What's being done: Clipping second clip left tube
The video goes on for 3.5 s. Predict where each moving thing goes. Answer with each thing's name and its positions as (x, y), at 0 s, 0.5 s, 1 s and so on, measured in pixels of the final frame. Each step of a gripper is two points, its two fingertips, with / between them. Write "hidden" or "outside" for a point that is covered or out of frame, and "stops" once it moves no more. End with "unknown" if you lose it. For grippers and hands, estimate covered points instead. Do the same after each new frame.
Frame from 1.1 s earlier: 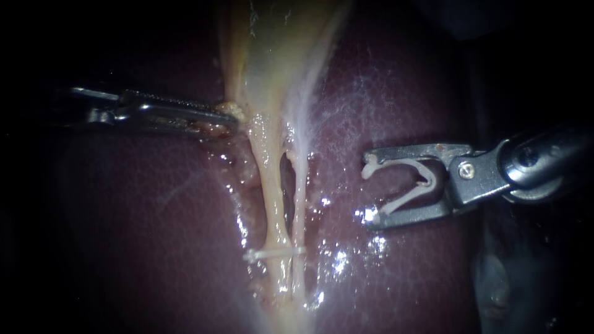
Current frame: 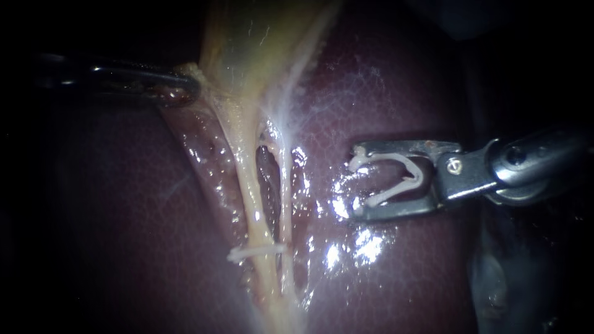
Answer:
white surgical clip: (387, 176) (334, 212) (307, 225) (295, 226) (283, 227) (272, 229) (260, 230) (249, 232)
left gripper: (200, 90)/(197, 81) (201, 91)/(197, 82) (202, 94)/(199, 84) (203, 95)/(199, 85) (204, 96)/(200, 86) (204, 97)/(201, 88) stops
right gripper: (352, 148)/(352, 216) (303, 186)/(291, 248) (279, 204)/(268, 255) (270, 207)/(258, 254) (260, 210)/(248, 253) (249, 214)/(238, 253) (232, 222)/(226, 254) (216, 230)/(213, 255)

